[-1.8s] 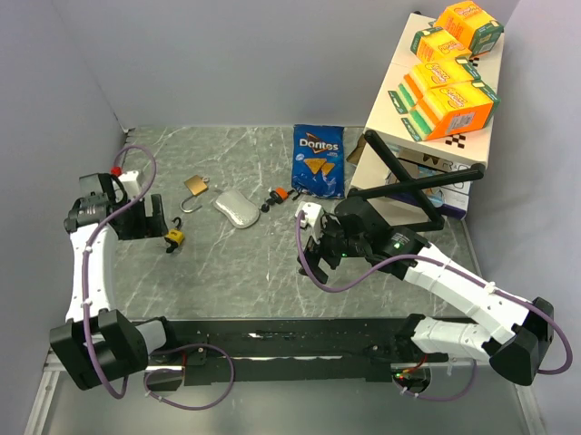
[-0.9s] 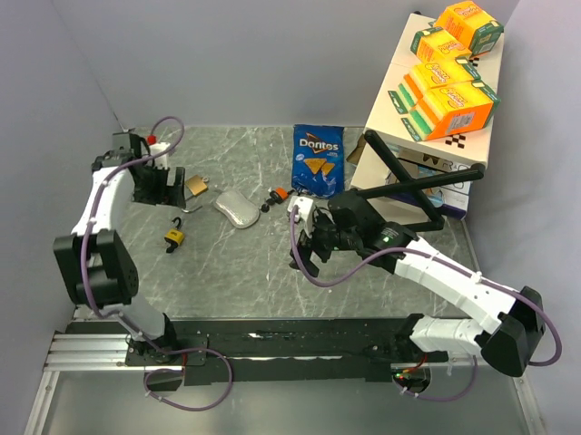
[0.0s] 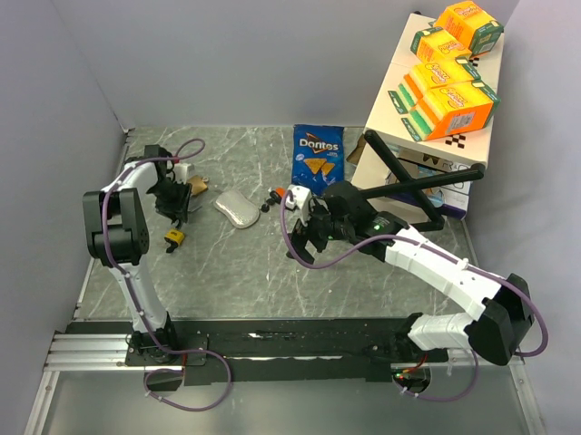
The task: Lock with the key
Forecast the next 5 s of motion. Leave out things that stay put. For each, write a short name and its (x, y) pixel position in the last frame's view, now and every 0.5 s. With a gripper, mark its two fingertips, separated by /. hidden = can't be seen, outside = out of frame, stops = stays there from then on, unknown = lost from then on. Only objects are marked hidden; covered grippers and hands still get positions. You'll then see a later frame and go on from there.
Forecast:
yellow padlock: (174, 237) (176, 233) (185, 214) (198, 199) (207, 198) (200, 194) (196, 191) (196, 189) (218, 203) (237, 218) (241, 224)
small silver keys: (170, 250) (171, 247) (186, 231) (204, 220) (215, 221) (213, 223) hidden hidden hidden hidden hidden
robot's left gripper: (176, 219)/(187, 221) (181, 218)/(182, 218) (180, 175)/(180, 175) (190, 181)/(191, 181) (194, 176)/(194, 175) (189, 175)/(189, 175) (185, 177)/(185, 177) (183, 179)/(186, 173) (174, 182)/(191, 182) (211, 208)/(215, 221) (227, 222)/(230, 234)
robot's right gripper: (288, 254)/(300, 226) (283, 247)/(297, 221) (260, 217)/(276, 193) (216, 206)/(232, 186) (208, 212)/(220, 195) (199, 205)/(221, 184) (196, 206)/(212, 189) (198, 203)/(206, 194) (221, 216)/(225, 206) (241, 231)/(241, 218) (245, 227)/(245, 215)

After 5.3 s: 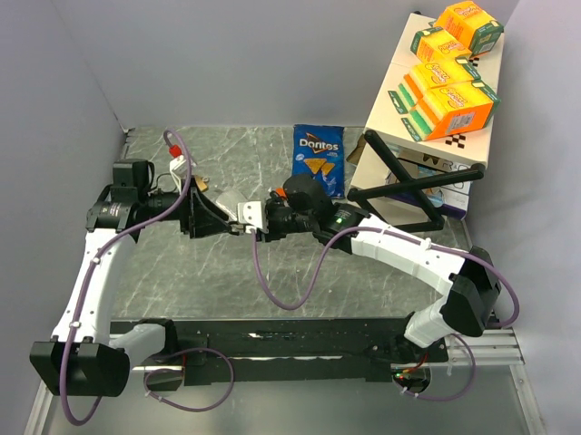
robot's left gripper: (228, 217)/(232, 227) (233, 219)/(237, 226) (238, 223)/(240, 226) (238, 226)/(240, 229) (237, 224)/(239, 228) (236, 224)/(238, 228) (237, 225)/(237, 227) (233, 215)/(233, 216) (230, 208)/(230, 208) (232, 212)/(232, 213) (233, 212)/(233, 212)
robot's right gripper: (248, 231)/(248, 218) (250, 228)/(249, 216) (250, 225)/(249, 213) (248, 226)/(247, 213) (247, 227)/(246, 214) (249, 229)/(248, 217) (249, 229)/(248, 216) (248, 234)/(247, 197) (258, 231)/(258, 196) (256, 231)/(254, 200) (253, 227)/(251, 208)

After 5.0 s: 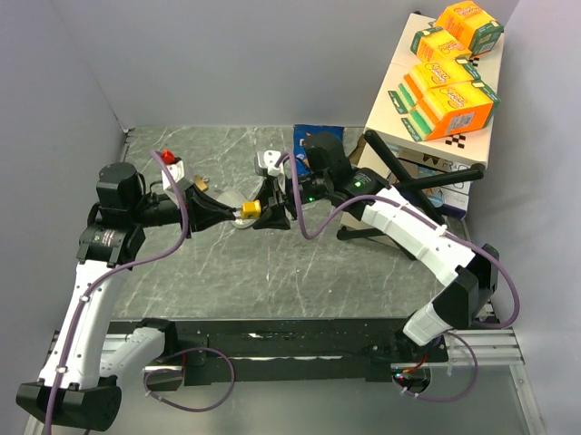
yellow padlock: (250, 210) (251, 212) (250, 214) (249, 217) (250, 217) (253, 217) (254, 217) (255, 217) (255, 217) (251, 225) (252, 225)
robot's left gripper: (233, 212)/(233, 212) (234, 214)/(234, 215) (232, 214)/(234, 220) (228, 221)/(231, 230) (230, 220)/(232, 226) (236, 223)/(236, 223) (246, 225)/(246, 226) (250, 227)/(250, 227) (246, 224)/(246, 224) (239, 230)/(239, 230) (240, 228)/(240, 229)
robot's right gripper: (253, 227)/(251, 208) (251, 228)/(249, 209) (248, 226)/(247, 215) (249, 229)/(248, 219) (249, 229)/(248, 218) (250, 229)/(249, 219) (253, 232)/(252, 222) (254, 234)/(254, 224) (253, 232)/(253, 219) (269, 228)/(267, 212) (267, 228)/(266, 217)

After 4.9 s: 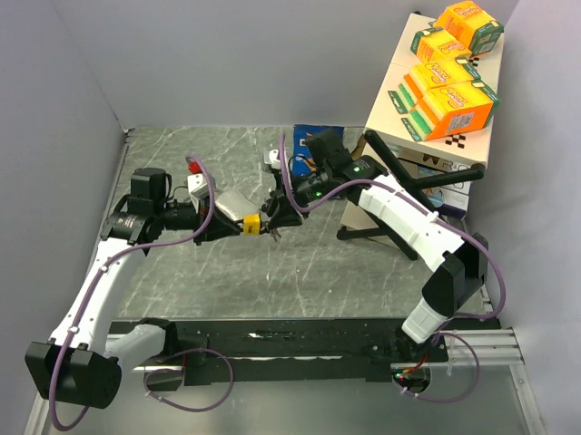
yellow padlock: (251, 225) (252, 225) (246, 223) (239, 222) (236, 229) (234, 239) (234, 243) (240, 248) (245, 246) (248, 237) (249, 228)
small silver keys: (274, 233) (280, 232) hidden hidden hidden hidden (312, 266) stops
robot's left gripper: (240, 229)/(240, 230) (241, 229)/(241, 229) (234, 230)/(234, 230) (227, 229)/(228, 229) (225, 235)/(225, 235) (224, 244)/(224, 244) (222, 244)/(222, 245) (228, 250)/(228, 250) (233, 249)/(233, 250) (236, 242)/(236, 243) (238, 233)/(238, 233)
robot's right gripper: (268, 226)/(267, 215) (265, 227)/(265, 227) (280, 230)/(280, 230) (303, 252)/(303, 252) (303, 259)/(303, 259) (303, 268)/(305, 260) (283, 249)/(285, 222) (267, 262)/(260, 228) (264, 254)/(258, 227) (272, 261)/(268, 240) (276, 243)/(277, 228)

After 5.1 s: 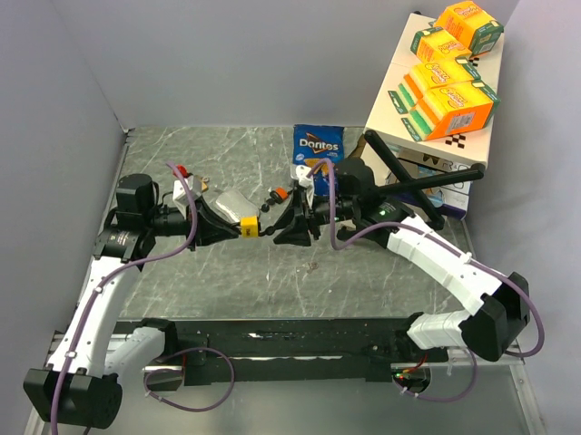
yellow padlock: (249, 227) (250, 227) (250, 227) (251, 227) (256, 231) (257, 232) (258, 230) (259, 230) (261, 233) (255, 230) (255, 226)
robot's left gripper: (238, 232)/(238, 232) (238, 232)/(238, 232) (239, 231)/(239, 232) (240, 232)/(240, 232) (245, 236)/(245, 236) (246, 235)/(246, 235) (247, 233)/(247, 233) (249, 232)/(249, 233) (252, 236)/(252, 236) (242, 226)/(242, 226) (242, 228)/(242, 228)

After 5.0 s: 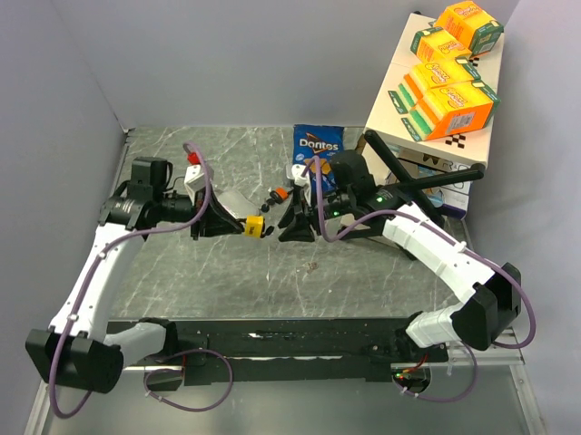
yellow padlock: (254, 226) (260, 230) (263, 232) (265, 236) (264, 231) (265, 227) hidden hidden hidden hidden (285, 265)
robot's left gripper: (242, 228)/(242, 228) (248, 231)/(248, 231) (254, 235)/(254, 235) (256, 239)/(256, 239) (252, 233)/(252, 233) (257, 229)/(257, 229) (260, 232)/(260, 232) (259, 231)/(260, 231) (259, 231)/(259, 231) (225, 211)/(240, 212) (191, 196)/(216, 195)
robot's right gripper: (278, 239)/(278, 226) (270, 236)/(270, 232) (272, 241)/(272, 240) (273, 246)/(273, 246) (276, 245)/(278, 224) (270, 245)/(274, 218) (260, 244)/(262, 215) (262, 243)/(263, 219) (262, 237)/(264, 220) (278, 249)/(284, 237) (276, 265)/(288, 259)

